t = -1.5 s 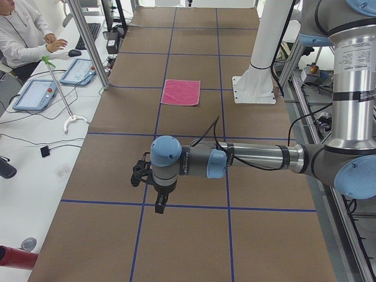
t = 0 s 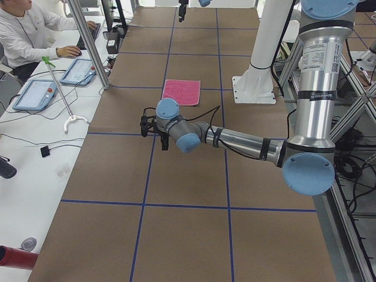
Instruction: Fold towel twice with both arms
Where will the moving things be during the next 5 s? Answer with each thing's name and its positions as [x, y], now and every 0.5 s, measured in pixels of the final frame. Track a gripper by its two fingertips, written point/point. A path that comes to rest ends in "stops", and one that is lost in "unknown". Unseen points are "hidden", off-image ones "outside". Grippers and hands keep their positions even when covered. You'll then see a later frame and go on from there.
robot's left gripper: [162, 151]/[163, 134] [175, 124]/[171, 109] [185, 107]/[180, 94] [190, 103]/[185, 90] [194, 104]/[189, 92] [195, 105]/[191, 93] [196, 103]/[193, 96] [196, 104]/[194, 97] [195, 101]/[195, 100] stops
robot's right gripper: [182, 21]/[184, 19] [180, 38]/[185, 38] [187, 58]/[194, 58] [194, 67]/[200, 67] [194, 69]/[200, 69] [194, 69]/[201, 69] [194, 69]/[201, 69] [194, 69]/[201, 69] [195, 70]/[201, 70] [197, 79]/[204, 77] [197, 83]/[203, 81]

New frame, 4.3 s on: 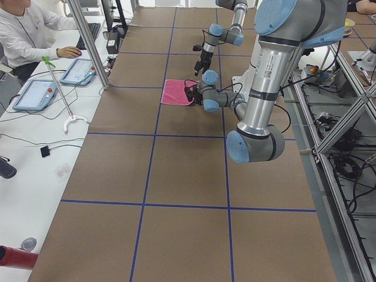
pink and grey towel: [181, 92] [181, 92] [181, 92] [181, 92] [181, 92] [182, 91] [186, 90] [189, 91] [187, 91] stops
robot's left gripper: [195, 100]/[195, 100] [195, 100]/[195, 100] [195, 100]/[195, 100] [195, 100]/[195, 100] [195, 100]/[195, 100] [196, 97]/[196, 97] [204, 92]/[204, 92] [204, 93]/[204, 93] [197, 93]/[197, 93] [188, 94]/[188, 94] [185, 96]/[185, 96]
robot's right gripper: [197, 75]/[204, 74] [197, 82]/[204, 81] [197, 83]/[203, 81] [199, 83]/[200, 82] [199, 82]/[200, 82] [199, 79]/[199, 79] [204, 73]/[204, 73] [202, 76]/[202, 76] [193, 73]/[193, 73] [187, 74]/[187, 74] [185, 74]/[185, 74]

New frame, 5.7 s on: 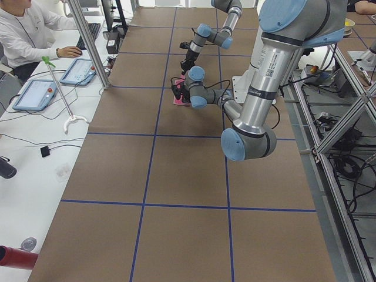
robot's left gripper: [184, 97]/[184, 97] [182, 98]/[182, 98] [179, 97]/[176, 91] [181, 99]/[175, 87] [185, 102]/[179, 90] [189, 103]/[183, 92] [192, 104]/[188, 94] [192, 103]/[188, 95] stops
robot's right gripper: [184, 75]/[184, 75] [183, 74]/[183, 74] [176, 74]/[181, 74] [173, 71]/[180, 69] [170, 61]/[175, 57] [166, 42]/[168, 37] [166, 29]/[165, 23] stops

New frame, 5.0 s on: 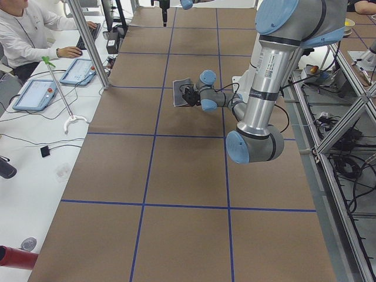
pink and grey towel: [183, 92] [183, 92] [182, 93] [181, 94] [181, 95] [179, 99] [179, 98] [180, 94] stops
robot's left gripper: [193, 103]/[188, 98] [193, 104]/[188, 99] [192, 104]/[187, 99] [191, 103]/[188, 100] [184, 100]/[184, 100] [179, 105]/[179, 104] [180, 96]/[180, 96] [181, 84]/[181, 84] [184, 81]/[184, 81] [185, 84]/[183, 77] [180, 92]/[180, 80]
robot's right gripper: [166, 27]/[166, 22] [166, 27]/[166, 22] [167, 27]/[166, 22] [167, 27]/[166, 22] [167, 27]/[167, 22] [167, 27]/[167, 21] [167, 27]/[167, 21] [167, 27]/[167, 21] [168, 27]/[167, 21] [168, 26]/[167, 21] [172, 19]/[171, 14]

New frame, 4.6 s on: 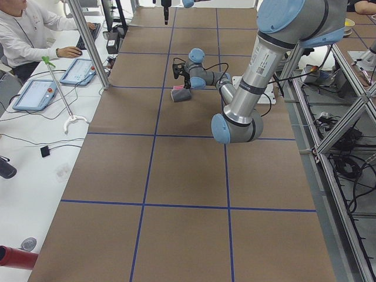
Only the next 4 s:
robot's left gripper: [185, 86]/[183, 76] [178, 95]/[179, 83] [163, 120]/[168, 107] [151, 154]/[160, 139] [154, 197]/[164, 178] [165, 217]/[172, 196] [163, 213]/[170, 192] [162, 209]/[170, 189] [162, 209]/[170, 188]
robot's right gripper: [168, 26]/[167, 20] [173, 17]/[173, 12] [188, 8]/[186, 3] [195, 5]/[195, 1] stops

